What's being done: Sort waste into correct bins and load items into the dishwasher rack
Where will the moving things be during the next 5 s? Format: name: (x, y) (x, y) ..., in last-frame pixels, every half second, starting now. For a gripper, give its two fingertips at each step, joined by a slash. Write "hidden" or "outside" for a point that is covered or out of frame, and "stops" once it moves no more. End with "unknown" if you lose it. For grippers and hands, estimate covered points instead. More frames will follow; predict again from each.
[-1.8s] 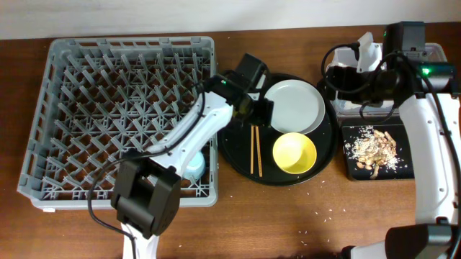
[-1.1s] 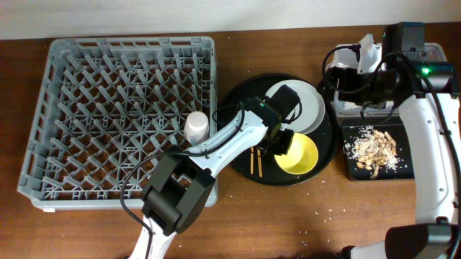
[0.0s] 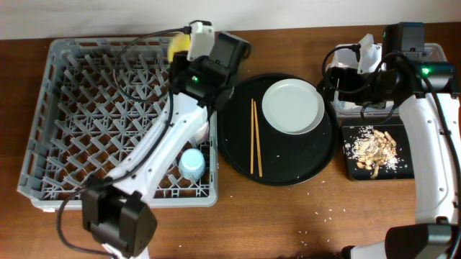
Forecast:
yellow bowl: (181, 49) (178, 56) (179, 58) (188, 68) (196, 78) (197, 80) stops
pale grey plate: (293, 106) (293, 106) (293, 106) (293, 106) (293, 106) (293, 106) (295, 107) (297, 111) (289, 109) (240, 73) (192, 37)
robot's left gripper: (175, 56)/(175, 56) (172, 54)/(172, 54) (176, 54)/(176, 54) (188, 58)/(194, 63) (207, 62)/(229, 78) (254, 88)/(283, 94) (260, 107)/(278, 107) (266, 113)/(273, 112) (271, 113)/(271, 113) (254, 89)/(254, 89) (152, 28)/(152, 28)

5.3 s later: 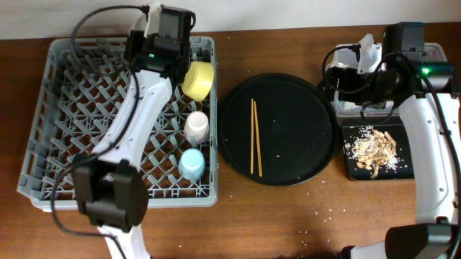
pale grey plate: (150, 37) (151, 39) (148, 37) hidden hidden (159, 71) stops
wooden chopstick: (252, 137) (252, 137) (252, 137) (252, 137) (252, 137) (252, 137) (252, 137) (252, 137) (252, 137) (250, 136) (241, 126)
robot's left gripper: (131, 43)/(131, 43) (137, 40)/(137, 40) (132, 30)/(132, 30) (152, 50)/(156, 53) (156, 45)/(189, 61) (218, 63)/(253, 71) (254, 102)/(279, 110) (235, 122)/(257, 122) (241, 138)/(258, 138) (244, 146)/(257, 146) (251, 147)/(251, 147)

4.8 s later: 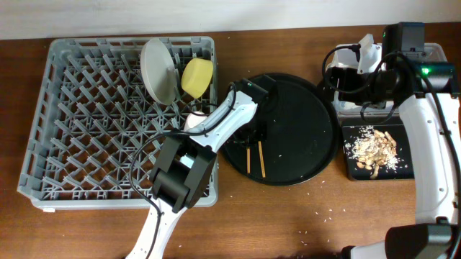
wooden chopstick: (249, 136) (230, 110) (212, 85) (180, 111) (163, 131) (166, 137) stops
wooden chopstick: (259, 140) (259, 140) (259, 140) (259, 140) (259, 140) (259, 140) (259, 140) (259, 140) (256, 140) (232, 112) (189, 119)
robot's left gripper: (251, 147)/(251, 147) (252, 127)/(252, 127) (216, 87)/(216, 87) (169, 125)/(169, 125) (154, 134)/(170, 134) (220, 110)/(236, 110) (253, 131)/(266, 131) (254, 138)/(263, 139) (258, 138)/(258, 138) (234, 106)/(234, 106) (177, 94)/(177, 94)

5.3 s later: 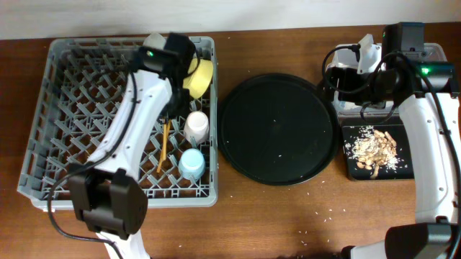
wooden chopstick: (166, 124) (172, 135) stops
robot's left gripper: (166, 115)/(166, 115) (159, 123)/(167, 124) (165, 119)/(177, 120) (158, 99)/(197, 97) (158, 99)/(197, 97) (158, 99)/(197, 97) (158, 99)/(197, 97) (158, 99)/(197, 97) (158, 99)/(197, 97) (158, 99)/(197, 97) (151, 61)/(193, 63)
robot's right gripper: (318, 88)/(352, 94) (318, 88)/(352, 94) (318, 88)/(352, 94) (318, 88)/(352, 94) (314, 88)/(350, 90) (344, 110)/(395, 101) (322, 150)/(363, 141) (316, 155)/(356, 147) (312, 161)/(350, 152) stops

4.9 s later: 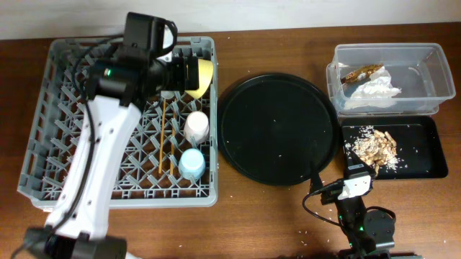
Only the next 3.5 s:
robot's left gripper: (154, 69)/(194, 69) (113, 109)/(156, 109) (119, 155)/(160, 158) (120, 164)/(160, 166) stops

